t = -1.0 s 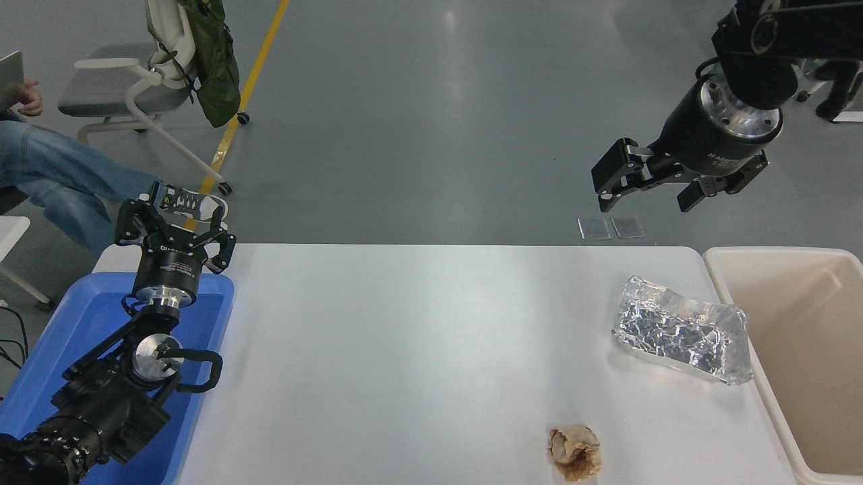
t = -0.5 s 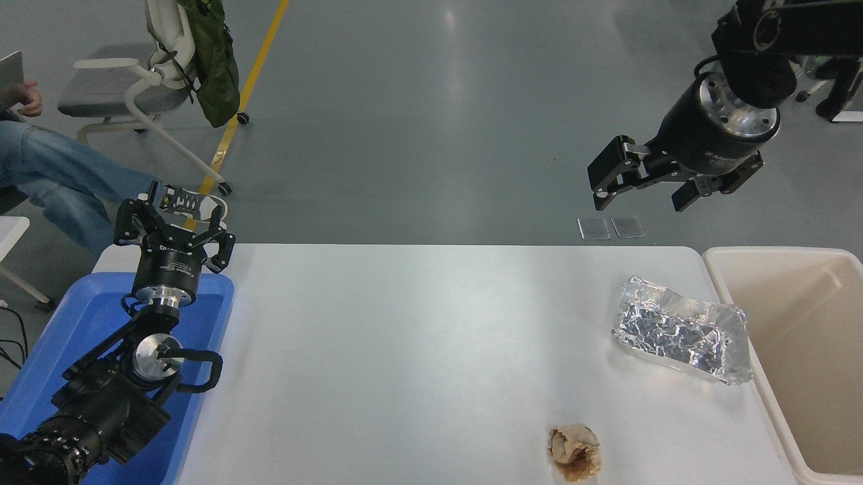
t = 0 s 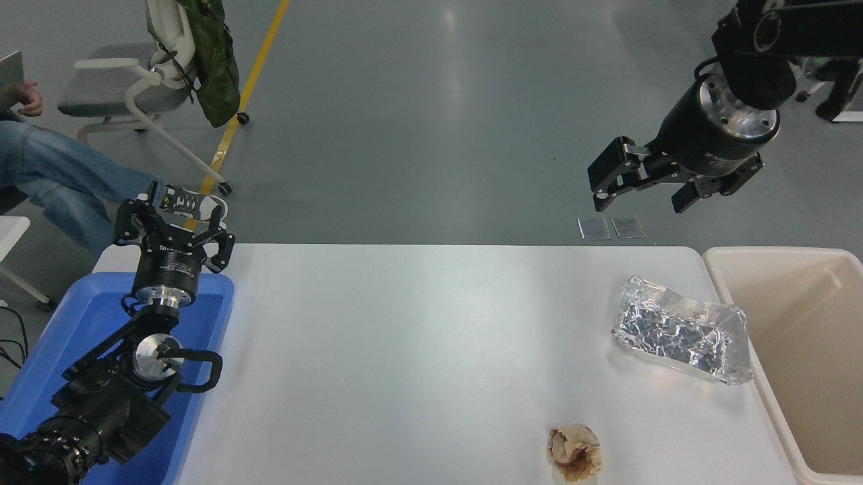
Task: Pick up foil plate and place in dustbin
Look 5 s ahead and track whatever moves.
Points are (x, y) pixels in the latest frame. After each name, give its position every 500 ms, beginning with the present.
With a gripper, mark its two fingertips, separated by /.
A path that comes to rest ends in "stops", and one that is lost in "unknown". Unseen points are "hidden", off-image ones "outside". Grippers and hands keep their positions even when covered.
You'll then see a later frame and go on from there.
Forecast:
crumpled foil tray: (681, 330) (681, 330) (681, 330) (681, 330) (681, 330) (681, 330) (682, 328) (685, 323) (685, 313) (664, 293) (649, 243)
robot's right gripper: (604, 201)/(676, 203) (617, 210)/(690, 214) (634, 234)/(701, 246) (691, 280)/(754, 293) (715, 333)/(776, 339) (722, 339)/(777, 349) (748, 350)/(748, 350) (740, 354)/(740, 354) (753, 347)/(753, 347) (741, 324)/(741, 324) (713, 264)/(713, 264)

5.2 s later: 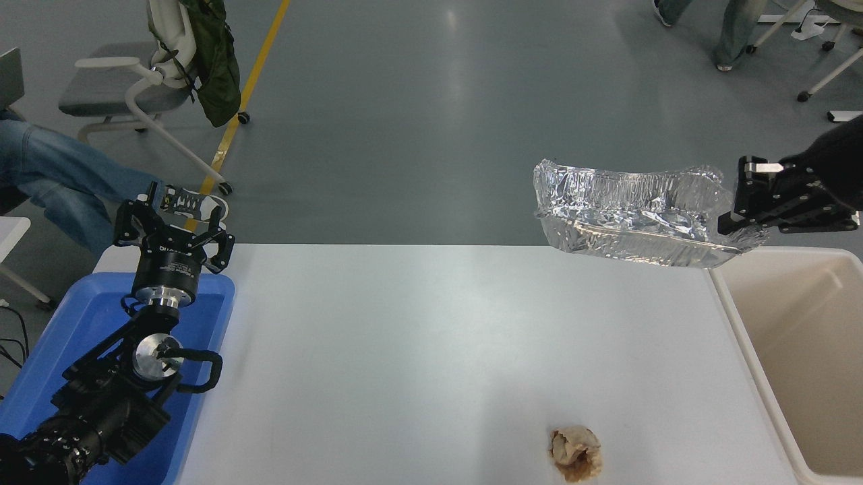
crumpled foil tray: (647, 216) (697, 178) (832, 198) (862, 254) (857, 308) (835, 323) (816, 354) (774, 410) hidden hidden hidden
robot's right gripper: (731, 220)/(731, 220) (789, 194)/(789, 194) outside outside outside outside outside outside outside (773, 222)/(834, 261) (654, 179)/(727, 198)

